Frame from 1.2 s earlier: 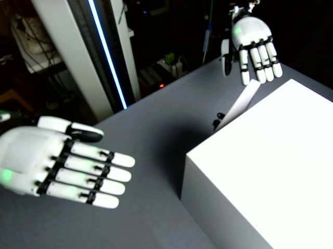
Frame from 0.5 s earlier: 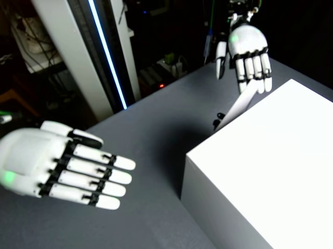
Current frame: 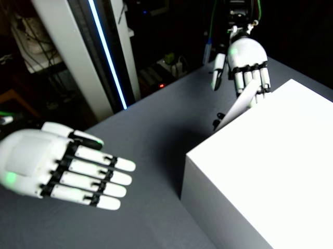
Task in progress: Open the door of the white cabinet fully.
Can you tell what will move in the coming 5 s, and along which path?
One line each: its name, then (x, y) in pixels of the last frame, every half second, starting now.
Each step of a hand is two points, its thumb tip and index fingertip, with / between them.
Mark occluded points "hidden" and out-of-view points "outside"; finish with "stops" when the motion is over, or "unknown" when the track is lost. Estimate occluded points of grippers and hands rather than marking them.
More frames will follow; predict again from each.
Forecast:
white cabinet door: (225, 133) (225, 133) (222, 132) (217, 130) (204, 128) (188, 128) (181, 129) (174, 132) (167, 135) (161, 138) (155, 142)
right robot hand: (214, 90)/(243, 106) (220, 95)/(253, 108) (215, 92)/(250, 108) (210, 91)/(240, 109) (205, 89)/(224, 110) (194, 90)/(204, 113) (181, 94)/(187, 116) (169, 97)/(172, 118) (176, 96)/(182, 116) (195, 93)/(208, 112) (215, 89)/(234, 108)

